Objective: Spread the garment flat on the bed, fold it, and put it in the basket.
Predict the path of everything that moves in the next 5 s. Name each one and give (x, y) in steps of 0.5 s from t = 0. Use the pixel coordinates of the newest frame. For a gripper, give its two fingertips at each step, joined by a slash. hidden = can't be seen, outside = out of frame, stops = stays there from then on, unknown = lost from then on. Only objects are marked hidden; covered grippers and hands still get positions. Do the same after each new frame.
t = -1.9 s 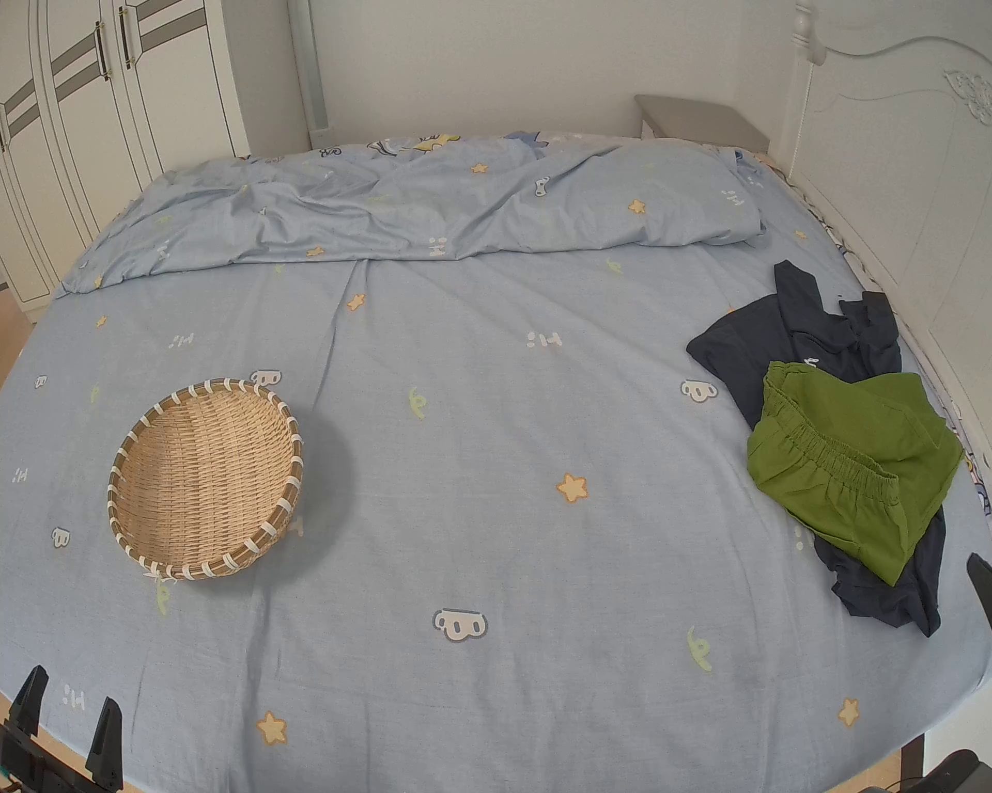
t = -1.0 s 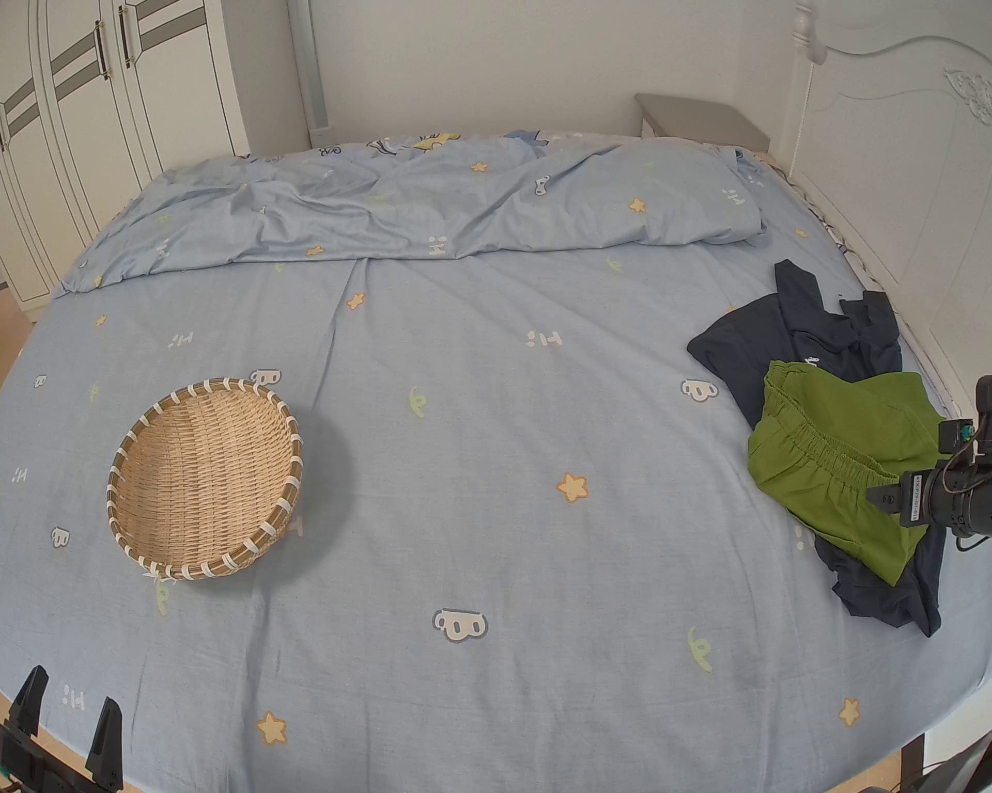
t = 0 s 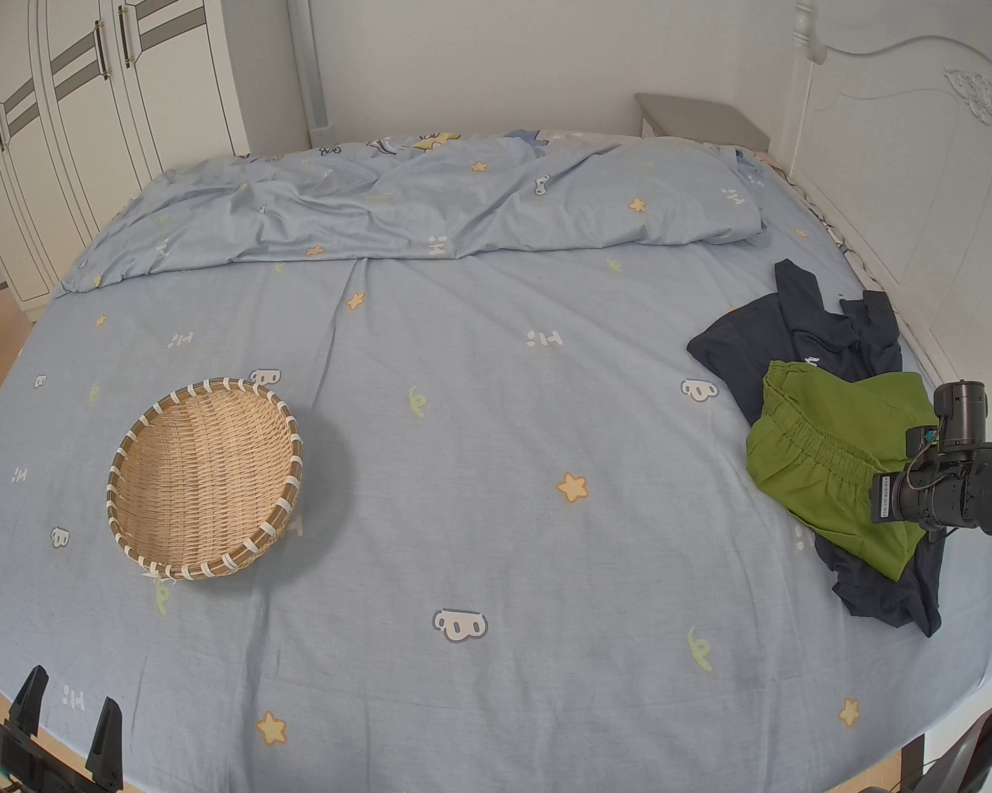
green shorts: (851, 455) (839, 444) (783, 511) (689, 567) (615, 611) stops
robot's left gripper: (39, 663)/(107, 697) (39, 663)/(107, 697) (39, 663)/(107, 697) (39, 663)/(107, 697) (39, 663)/(107, 697) (40, 663)/(108, 697) (40, 661)/(112, 701) (5, 614)/(59, 671) (151, 613)/(198, 653) (310, 661)/(374, 665) (367, 674)/(437, 669)
robot's right gripper: (866, 495)/(873, 494) (834, 504)/(842, 502) (686, 492)/(696, 488) (412, 584)/(427, 576) (365, 660)/(468, 603) (596, 593)/(681, 556) (814, 676)/(851, 645) (828, 714)/(862, 683) (826, 719)/(860, 691) (817, 737)/(848, 710) (815, 743)/(845, 716)

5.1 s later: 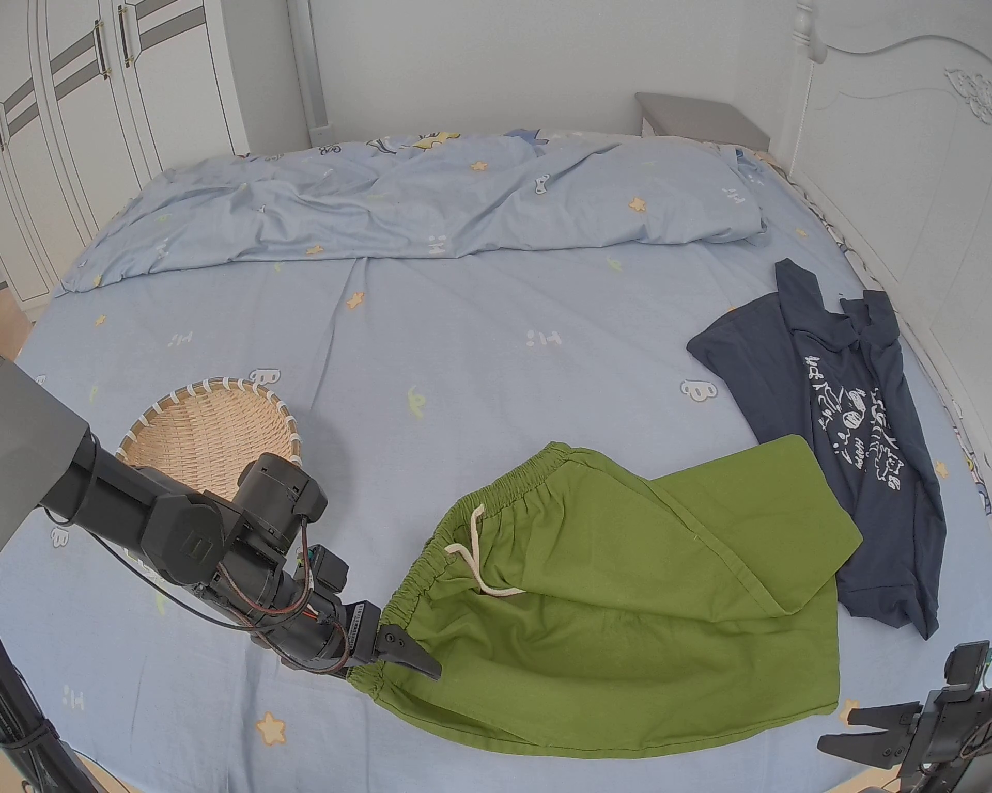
green shorts: (615, 610) (612, 610) (577, 616) (554, 625) (544, 629) (543, 629) (541, 633) (543, 644) (545, 656) stops
robot's left gripper: (365, 672)/(434, 666) (381, 670)/(389, 669) (321, 668)/(328, 667) (296, 690)/(301, 689) (292, 707)/(297, 706) (292, 709)/(297, 708) (285, 716)/(290, 714) (280, 759)/(286, 759) (281, 764)/(287, 764) (283, 778)/(292, 780) (259, 759)/(308, 769)
robot's right gripper: (815, 743)/(845, 716) (815, 744)/(845, 717) (778, 726)/(818, 710) (760, 734)/(804, 718) (742, 741)/(784, 725) (728, 747)/(767, 732) (755, 741)/(758, 740) (773, 732)/(776, 731) (776, 741)/(779, 740) (777, 743)/(782, 741) (757, 744)/(798, 732)

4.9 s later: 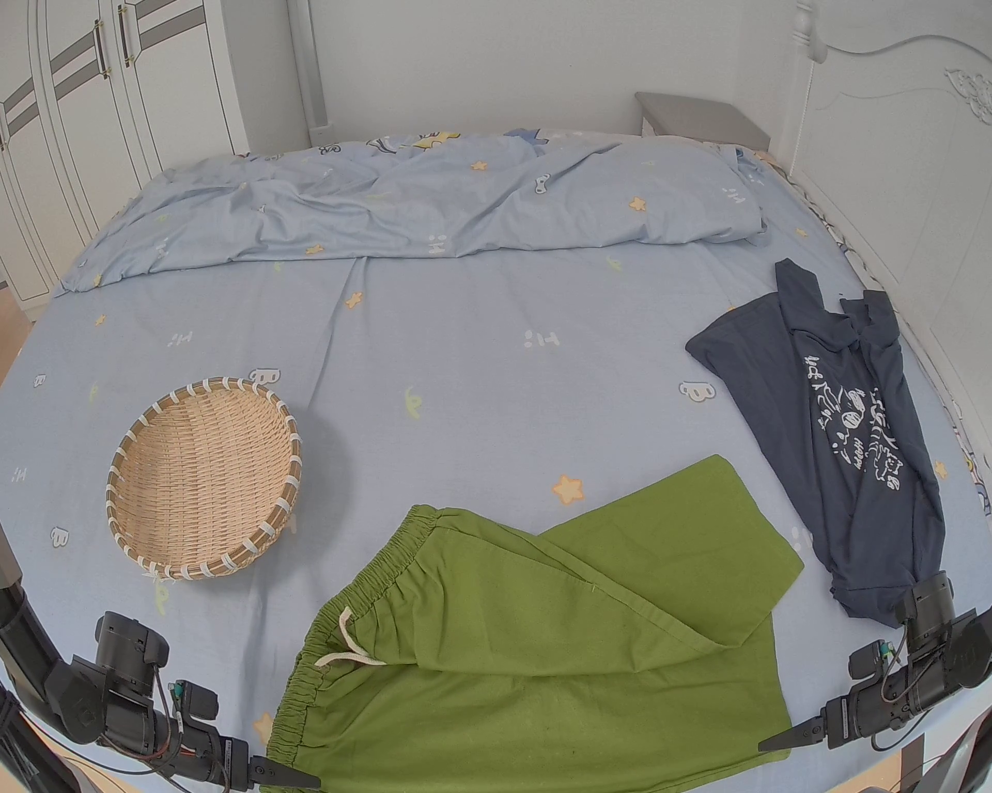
round wicker basket: (205, 479) (205, 479) (205, 479) (205, 479) (205, 479) (203, 479) (181, 482) (170, 484) stops
robot's left gripper: (263, 769)/(313, 779) (230, 712)/(278, 725) (221, 599)/(248, 605) (294, 448)/(345, 419) (373, 421)/(438, 393) (358, 434)/(420, 405) (307, 430)/(369, 398) (285, 430)/(346, 398) (346, 468)/(406, 450) (369, 490)/(427, 497) (394, 504)/(433, 510)
robot's right gripper: (757, 748)/(798, 736) (765, 713)/(802, 699) (785, 648)/(821, 634) (784, 557)/(819, 545) (771, 535)/(806, 523) (767, 540)/(801, 528) stops

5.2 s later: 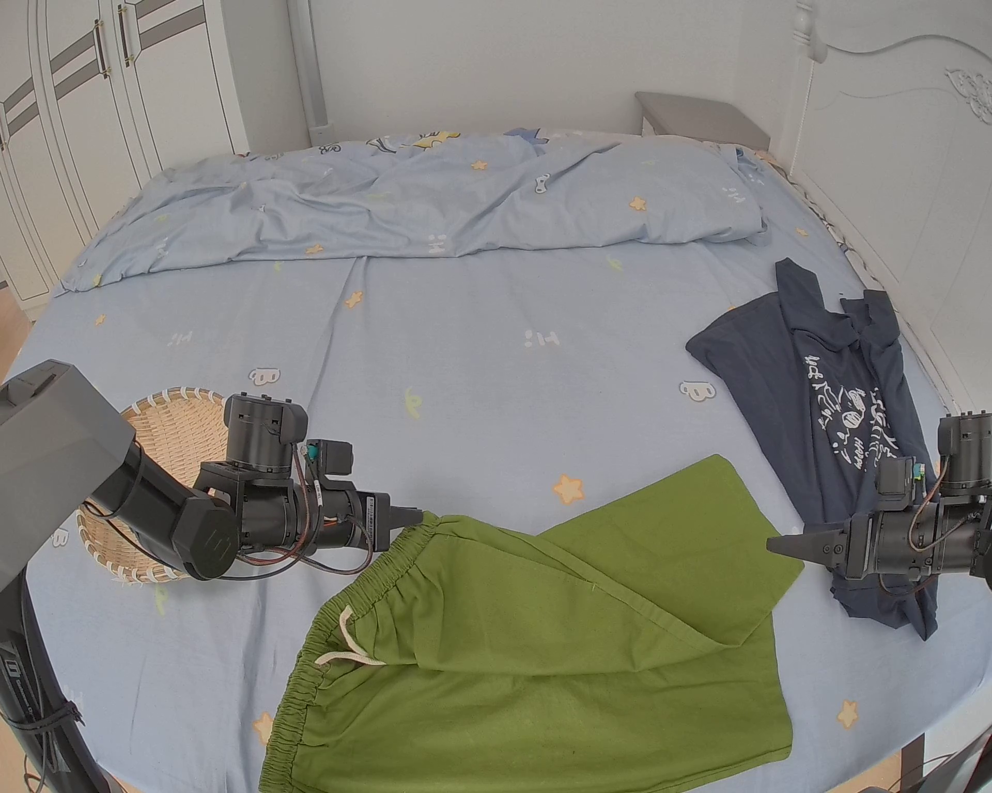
green shorts: (547, 661) (547, 661) (547, 661) (547, 662) (547, 663) (536, 650) (522, 635) (521, 630) stops
robot's left gripper: (412, 510)/(416, 511) (408, 508)/(411, 508) (378, 495)/(435, 502) (382, 509)/(441, 517) (413, 524)/(418, 525) (399, 503)/(403, 504) (339, 446)/(343, 446) (334, 440)/(338, 440) (322, 432)/(326, 432) stops
robot's right gripper: (764, 546)/(799, 532) (766, 544)/(801, 531) (765, 545)/(800, 532) (765, 544)/(800, 532) (765, 545)/(800, 532) (766, 542)/(801, 530) (768, 540)/(803, 529) (774, 492)/(809, 489) (763, 494)/(798, 492) (743, 496)/(779, 492) (734, 504)/(770, 499)

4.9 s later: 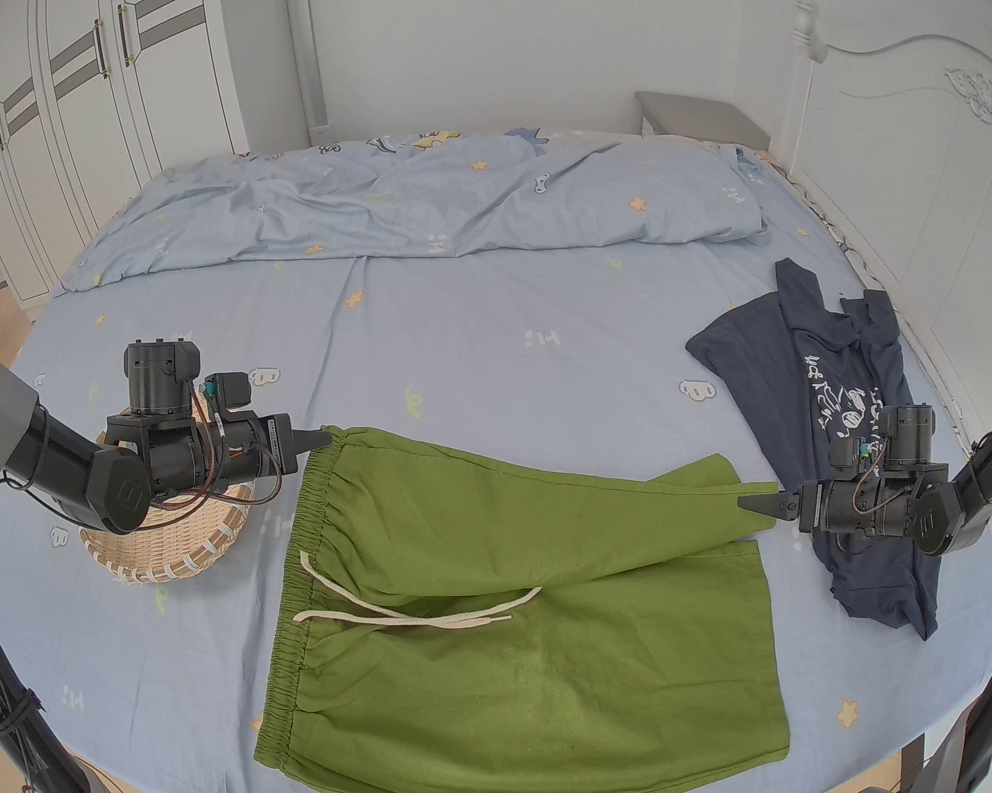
green shorts: (518, 626) (515, 614) (513, 603) (511, 598) (514, 606) (519, 604) (522, 582) (524, 568) (524, 571) (524, 581) (527, 587)
round wicker basket: (167, 489) (167, 489) (167, 489) (167, 489) (165, 498) (161, 512) (160, 513) stops
robot's left gripper: (320, 432)/(323, 431) (320, 433)/(324, 432) (322, 408)/(326, 407) (320, 374)/(323, 372) (324, 394)/(327, 392) (310, 401)/(313, 399) (300, 388)/(303, 387) (286, 396)/(289, 394) (287, 405)/(290, 404) (290, 415)/(296, 413) (271, 414)/(319, 397)
robot's right gripper: (735, 504)/(771, 498) (751, 502)/(754, 501) (752, 501)/(754, 501) (753, 500)/(755, 500) (753, 501)/(755, 501) (761, 455)/(763, 455) (744, 390)/(747, 390) (726, 348)/(729, 348) (718, 357)/(720, 357) (704, 376)/(709, 376) (686, 371)/(728, 377)

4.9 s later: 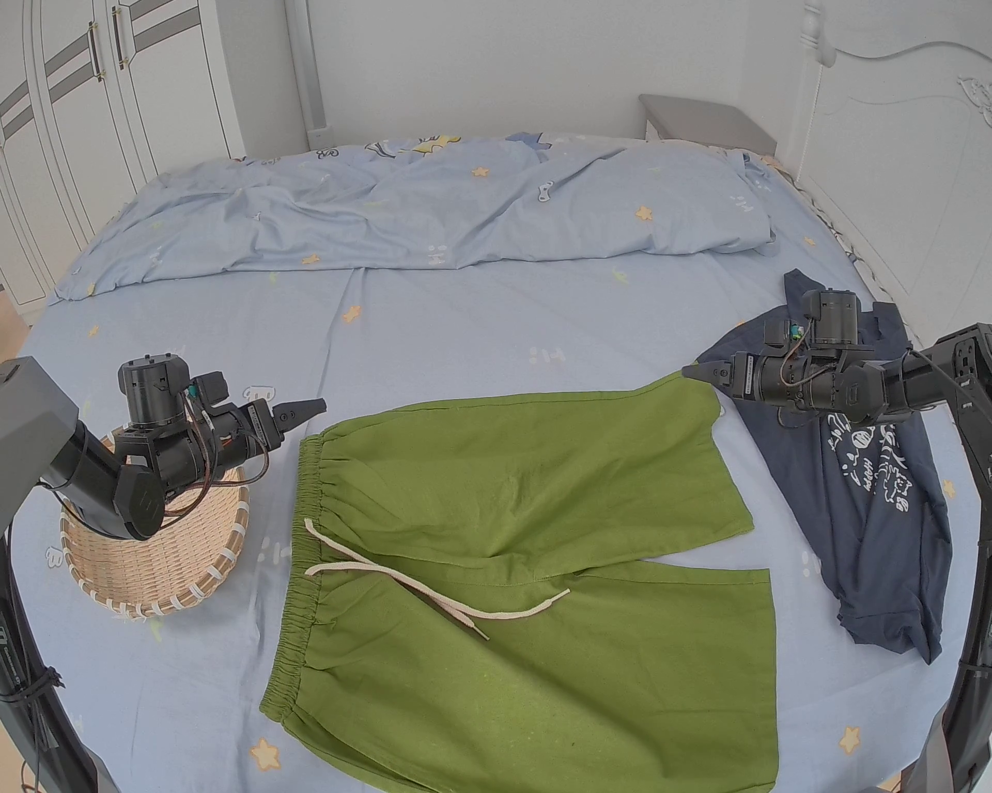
robot's left gripper: (270, 418)/(317, 400) (290, 420)/(341, 404) (258, 586)/(300, 570) (247, 690)/(285, 678) (264, 705)/(308, 700) (269, 710)/(313, 704) (289, 709)/(294, 708) (285, 720)/(290, 720) (283, 704)/(287, 703) stops
robot's right gripper: (681, 375)/(723, 380) (724, 398)/(766, 406) (778, 571)/(816, 571) (793, 700)/(828, 684) (793, 710)/(828, 691) (792, 711)/(826, 693) (789, 717)/(823, 698) (756, 769)/(794, 743) outside/(779, 768) outside/(769, 776) outside/(762, 778)

